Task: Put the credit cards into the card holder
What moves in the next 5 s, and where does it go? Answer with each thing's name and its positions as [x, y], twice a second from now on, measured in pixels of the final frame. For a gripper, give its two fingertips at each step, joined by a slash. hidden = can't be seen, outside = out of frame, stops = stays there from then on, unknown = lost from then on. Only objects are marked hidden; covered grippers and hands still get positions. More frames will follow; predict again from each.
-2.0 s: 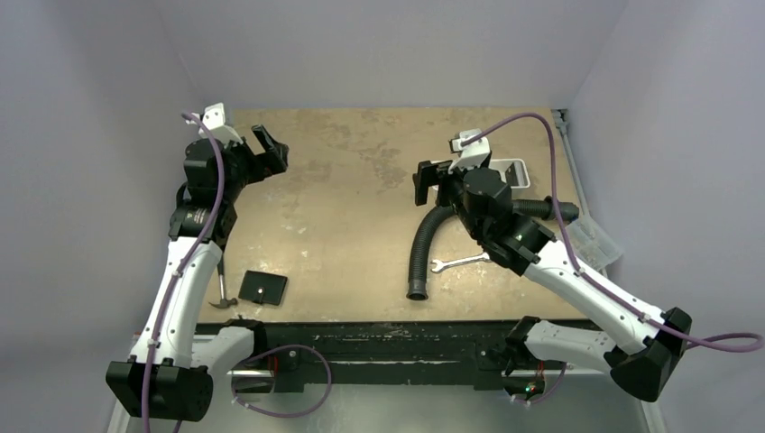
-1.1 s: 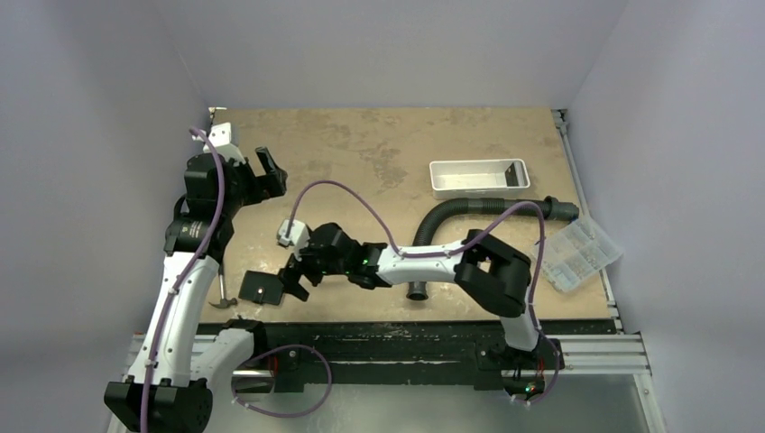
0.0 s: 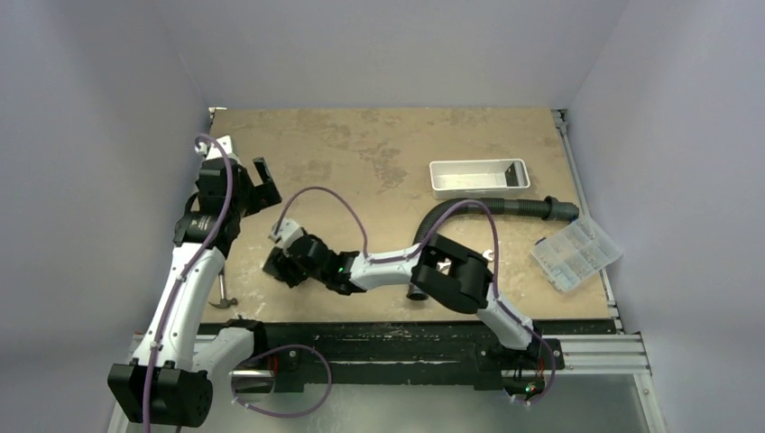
black card holder wallet: [283, 266] [316, 248] [340, 238] [348, 237] [352, 230] [354, 218] [360, 218] [367, 223] [376, 218] stops
robot's left gripper: [239, 201]/[275, 188] [292, 232]/[317, 221] [313, 239]/[330, 228] [326, 234]/[327, 233] [337, 221]/[338, 220] [341, 212]/[342, 212] [351, 212]/[352, 212] [354, 214]/[354, 214] [341, 226]/[358, 223] [357, 227]/[377, 223] [363, 224]/[381, 220]
robot's right gripper: [282, 267]/[298, 251] [328, 241]/[352, 227] [346, 228]/[362, 221] [353, 233]/[367, 227] [356, 233]/[371, 228] [364, 229]/[375, 217] [372, 226]/[376, 215] [374, 222]/[374, 222] [382, 212]/[382, 211] [384, 217]/[384, 217] [385, 217]/[386, 217]

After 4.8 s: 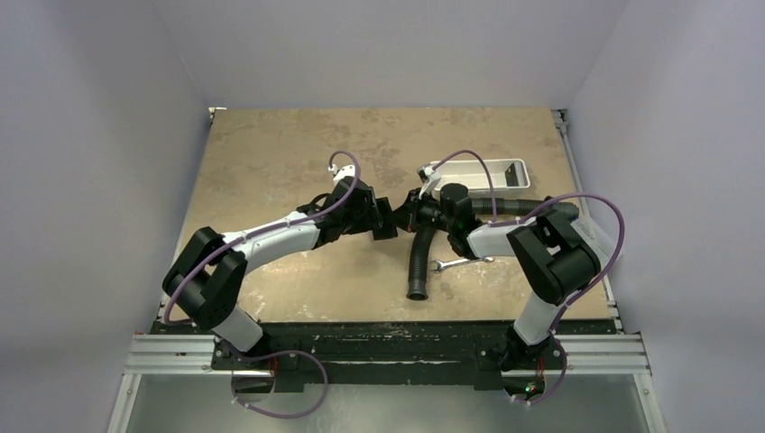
black card holder wallet: [381, 219] [381, 219] [376, 220] [370, 228] [365, 230] stops
robot's left gripper: [363, 223]/[381, 219] [370, 220]/[379, 218] [348, 222]/[350, 222] [351, 232]/[352, 231] [349, 230]/[351, 229] [347, 230]/[348, 230] [347, 229]/[348, 229] [343, 229]/[344, 229] [339, 239]/[340, 239] [333, 244]/[334, 244] [315, 249]/[333, 247]
robot's right gripper: [385, 216]/[386, 216] [386, 216]/[386, 216] [382, 217]/[382, 217] [376, 218]/[386, 215] [361, 230]/[380, 214] [362, 230]/[377, 217] [363, 233]/[374, 224] [365, 229]/[370, 225] [364, 230]/[373, 223] [380, 216]/[381, 215] [382, 221]/[391, 217]

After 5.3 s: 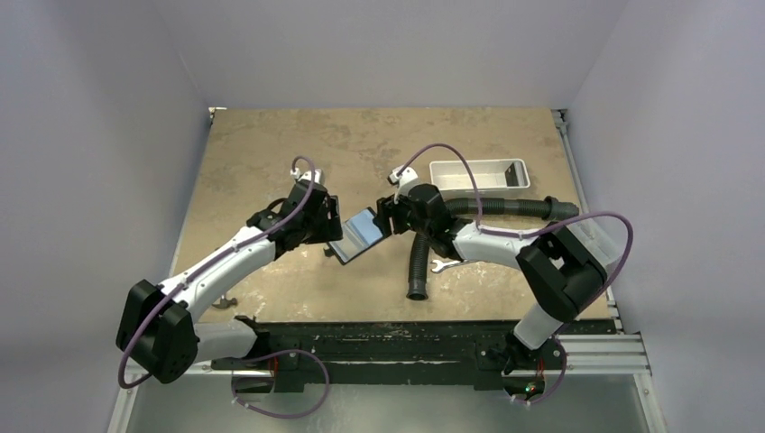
robot's left gripper: [317, 233]/[341, 231] [346, 240]/[353, 239] [340, 242]/[343, 241] [333, 244]/[336, 244] [315, 244]/[334, 240] [321, 240]/[334, 238] [321, 246]/[331, 244] [319, 247]/[327, 245] [321, 240]/[330, 238] [337, 235]/[341, 233] [350, 232]/[353, 231]
robot's right gripper: [374, 219]/[391, 210] [361, 233]/[363, 232] [357, 240]/[358, 239] [351, 244]/[355, 242] [366, 225]/[374, 222] [362, 236]/[366, 234] [351, 239]/[361, 232] [356, 233]/[360, 230] [357, 233]/[360, 231] [357, 233]/[361, 231] [359, 235]/[366, 230]

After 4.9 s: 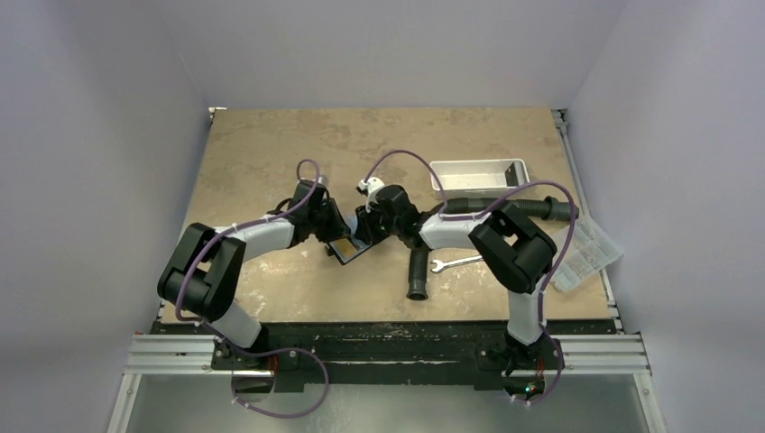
robot's left gripper: [349, 233]/[352, 232] [363, 230]/[366, 229] [348, 223]/[360, 219] [339, 241]/[349, 239] [343, 170]/[368, 168] [344, 184]/[371, 186] [348, 185]/[375, 188] stops
robot's right gripper: [357, 234]/[363, 230] [391, 204]/[407, 198] [376, 224]/[381, 221] [371, 227]/[373, 226] [379, 204]/[398, 197] [485, 157]/[520, 154] [504, 165]/[536, 161] [507, 174]/[532, 169] [513, 173]/[532, 169] [518, 171]/[528, 170] [521, 171]/[526, 170]

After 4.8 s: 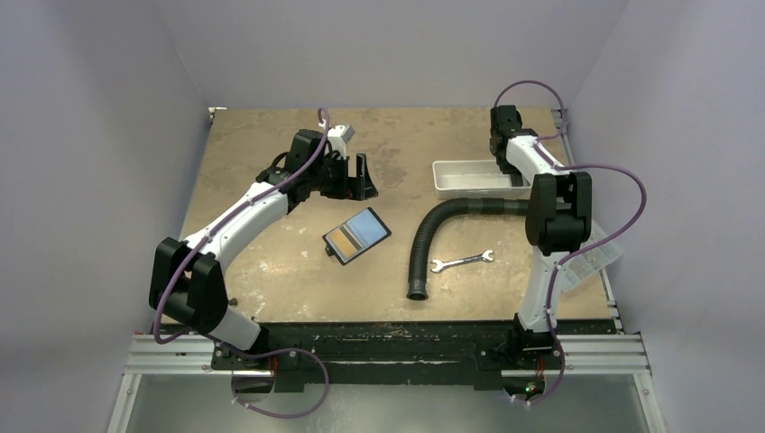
black credit card: [516, 175] [519, 175] [520, 172] hidden [387, 177] [382, 179] [380, 188] [361, 192] [347, 221] [348, 232] [351, 238]
robot's left gripper: [352, 190]/[377, 192] [352, 190]/[377, 193] [352, 191]/[378, 193] [353, 192]/[378, 194] [344, 187]/[370, 188] [352, 190]/[369, 185] [369, 187]/[371, 183] [379, 191]/[379, 191] [347, 225]/[348, 224] [349, 237]/[349, 236] [352, 244]/[352, 244]
robot's right gripper: [520, 171]/[527, 170] [522, 172]/[523, 172] [518, 169]/[518, 169] [524, 143]/[524, 143] [445, 150]/[445, 150] [392, 174]/[392, 174] [394, 180]/[394, 180] [392, 179]/[392, 180] [368, 195]/[371, 195] [369, 220]/[369, 220] [371, 224]/[371, 224]

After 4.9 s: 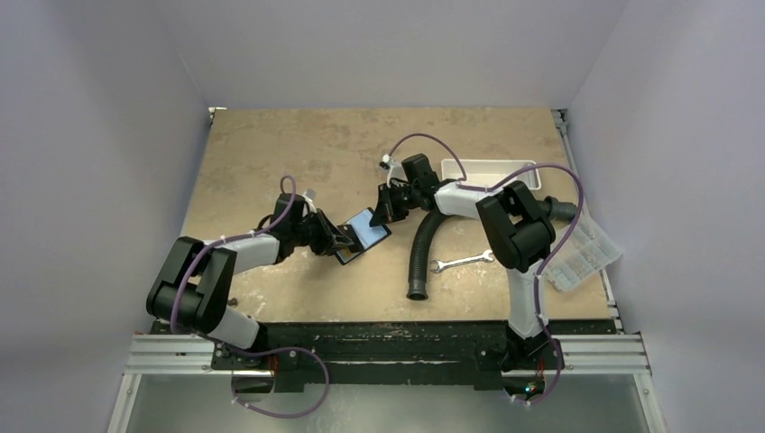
black credit card: [350, 238] [354, 240] [355, 239] [356, 234] [356, 232] [356, 232] [357, 231] [359, 230] stops
robot's left gripper: [351, 242]/[352, 242] [354, 246]/[355, 246] [356, 242]/[356, 241] [357, 238]/[357, 237] [358, 236]/[359, 235] [356, 234]/[357, 233] [357, 233]/[358, 232] [361, 233]/[361, 232] [361, 234]/[363, 231] [357, 233]/[360, 230] [363, 231]/[364, 230]

